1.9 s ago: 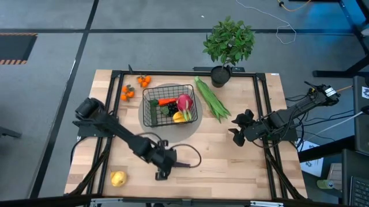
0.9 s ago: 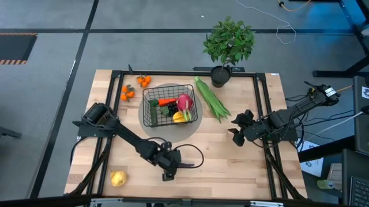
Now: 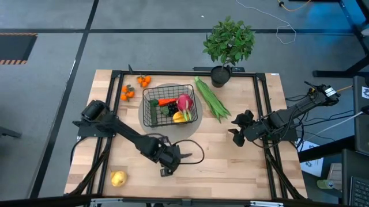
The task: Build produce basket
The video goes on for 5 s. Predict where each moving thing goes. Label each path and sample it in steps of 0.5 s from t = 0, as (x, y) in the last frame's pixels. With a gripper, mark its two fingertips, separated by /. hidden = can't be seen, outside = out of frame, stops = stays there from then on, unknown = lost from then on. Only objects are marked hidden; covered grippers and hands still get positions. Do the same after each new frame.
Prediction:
purple eggplant: (168, 149) (160, 113) (161, 114) (161, 114) (161, 114) (161, 114) (161, 114) (161, 114) (162, 114) (164, 112) (165, 111)
robot's left gripper: (172, 156)/(173, 160) (166, 109)/(167, 114) (159, 94)/(162, 105) (139, 75)/(146, 85) (124, 82)/(133, 88) (117, 91)/(126, 95) (121, 97)/(131, 98) (125, 96)/(133, 97) (126, 96)/(134, 98) (130, 91)/(138, 93) (127, 85)/(135, 88)

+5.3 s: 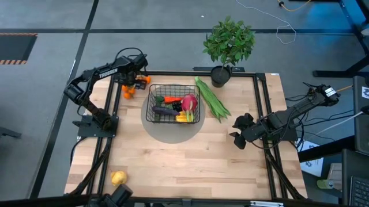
tangerine cluster: (128, 91) (128, 91) (128, 91) (129, 90) (148, 72) (166, 90) (166, 94) (166, 99) stops
robot's left gripper: (128, 85)/(136, 87) (128, 88)/(135, 90) (129, 88)/(133, 89) (132, 89)/(132, 89) (149, 73)/(149, 73) (164, 85)/(165, 87) (155, 72)/(159, 75) (144, 63)/(149, 65) (140, 71)/(145, 72) (139, 75)/(144, 76) (141, 79)/(146, 79)

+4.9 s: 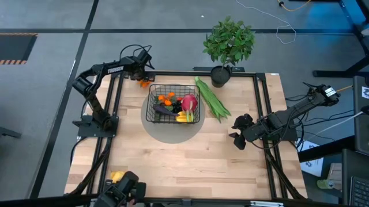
tangerine cluster: (144, 81) (142, 81) (141, 76) (153, 87) (165, 98) (170, 106) stops
yellow pear: (118, 178) (118, 178) (118, 178) (118, 178) (118, 178) (118, 178) (118, 178) (118, 178) (120, 178) (131, 178) (153, 179)
robot's left gripper: (141, 78)/(146, 79) (143, 79)/(143, 79) (141, 74)/(141, 74) (156, 79)/(156, 79) (163, 94)/(164, 96) (159, 112)/(160, 115) (143, 142)/(144, 145) (115, 166)/(118, 170) (104, 188)/(107, 190) (128, 174)/(130, 176) (150, 182)/(151, 185)

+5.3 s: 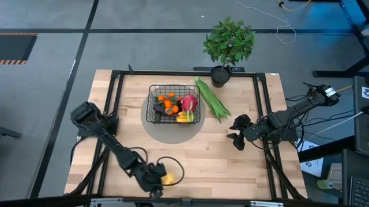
yellow pear: (166, 179) (174, 166) (176, 150) (173, 147) (177, 150) (174, 146) (177, 148) (178, 148) (190, 146) hidden hidden
robot's left gripper: (163, 188)/(163, 191) (174, 175)/(175, 178) (173, 167)/(173, 170) (167, 159)/(169, 164) (169, 153)/(171, 161) (167, 150)/(170, 157) (168, 150)/(171, 155) (170, 154)/(170, 154) (184, 151)/(184, 151) (180, 116)/(180, 116) (158, 102)/(159, 102)

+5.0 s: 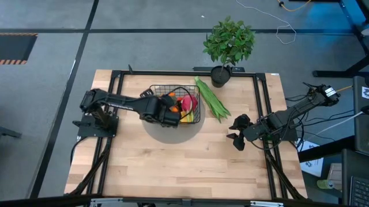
corn in green husk: (212, 99) (212, 99) (212, 99) (211, 99) (210, 99) (208, 97) (205, 93) (196, 91) (180, 103) (176, 104) (174, 104)
robot's left gripper: (158, 102)/(159, 102) (156, 102)/(159, 106) (155, 116)/(158, 121) (155, 120)/(157, 124) (155, 121)/(157, 126) (154, 129)/(156, 134) (151, 136)/(153, 141) (149, 141)/(151, 146) stops
robot's right gripper: (227, 136)/(229, 129) (227, 136)/(229, 129) (217, 121)/(222, 115) (214, 109)/(220, 104) (213, 109)/(219, 105) (214, 109)/(215, 109) (216, 99)/(216, 99) (206, 100)/(206, 100) (194, 110)/(194, 110) (187, 112)/(187, 111) (188, 106)/(189, 102)

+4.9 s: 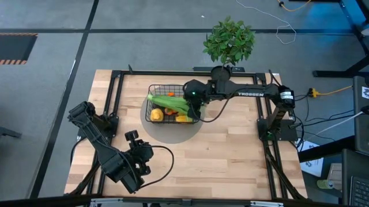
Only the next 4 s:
robot's left gripper: (149, 142)/(151, 147) (149, 142)/(151, 147) (149, 142)/(150, 147) (146, 137)/(148, 142) (133, 122)/(135, 127) (136, 111)/(138, 115) (140, 114)/(142, 115) (150, 117)/(148, 121) (147, 116)/(145, 122)
robot's right gripper: (188, 106)/(189, 103) (195, 111)/(197, 104) (205, 107)/(208, 101) (224, 120)/(227, 112) (225, 127)/(227, 120) (215, 134)/(215, 127) stops

